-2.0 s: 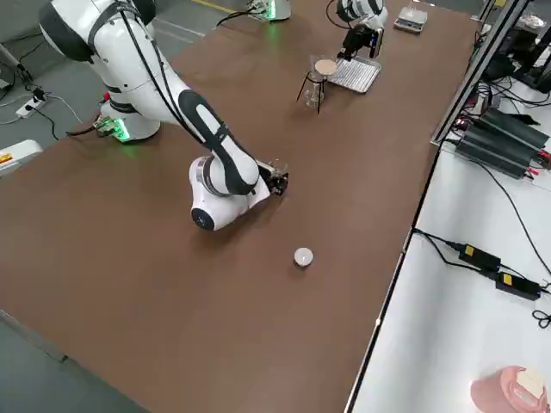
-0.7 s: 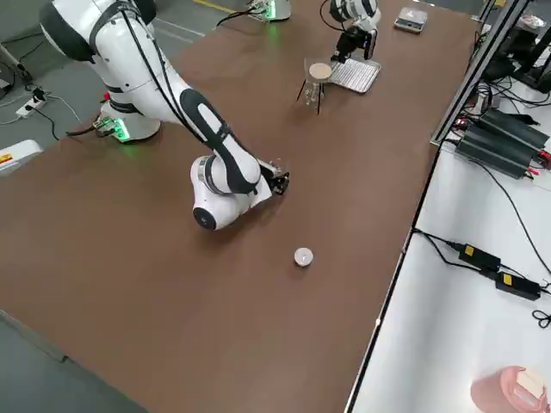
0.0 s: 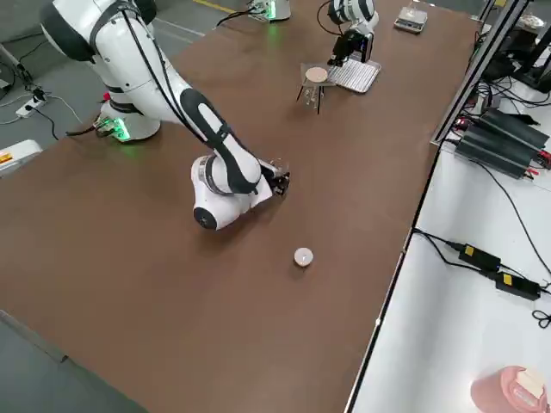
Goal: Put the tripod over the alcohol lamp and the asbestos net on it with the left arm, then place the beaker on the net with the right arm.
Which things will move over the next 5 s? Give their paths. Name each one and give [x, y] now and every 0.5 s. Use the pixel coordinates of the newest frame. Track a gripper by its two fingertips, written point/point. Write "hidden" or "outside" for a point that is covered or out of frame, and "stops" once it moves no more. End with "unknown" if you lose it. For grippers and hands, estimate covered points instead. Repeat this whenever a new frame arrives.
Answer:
clear glass beaker: [279, 172] [283, 169] [286, 166] [289, 164] [305, 148] [319, 122] [329, 91] [334, 65] [330, 55] [325, 56] [320, 63]
robot's left gripper: [331, 62]/[331, 62] [333, 60]/[333, 64] [334, 59]/[334, 66] [341, 56]/[340, 70] [362, 46]/[361, 57] [380, 20]/[380, 27] outside outside outside outside outside
robot's right gripper: [287, 174]/[274, 167] [291, 171]/[278, 164] [296, 166]/[282, 159] [296, 166]/[282, 160] [309, 153]/[295, 146] [331, 128]/[318, 120] [340, 98]/[327, 89] [341, 70]/[329, 61] [333, 61]/[321, 53] [329, 58]/[318, 51] [326, 66]/[314, 59]

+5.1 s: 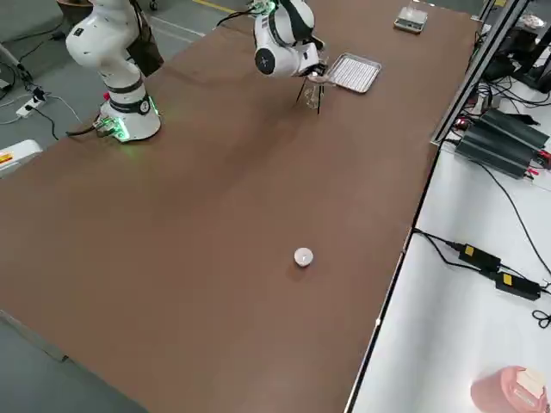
robot's right gripper: [325, 67]/[314, 60] [323, 66]/[312, 59] [325, 65]/[314, 58] [325, 66]/[314, 59] [325, 68]/[314, 60] [326, 69]/[312, 60] [327, 75]/[310, 63] [326, 77]/[310, 65] [327, 72]/[310, 58] [324, 75]/[306, 62] [334, 84]/[314, 71]

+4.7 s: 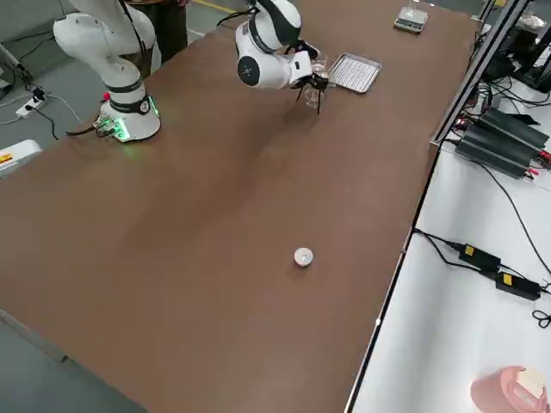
robot's right gripper: [325, 80]/[305, 68] [338, 86]/[317, 73] [343, 93]/[322, 80] [357, 89]/[340, 72] [362, 89]/[357, 65] [359, 91]/[362, 66] [355, 83]/[363, 58] [349, 78]/[359, 55] [327, 87]/[343, 67] [297, 55]/[316, 38] [291, 52]/[308, 35]

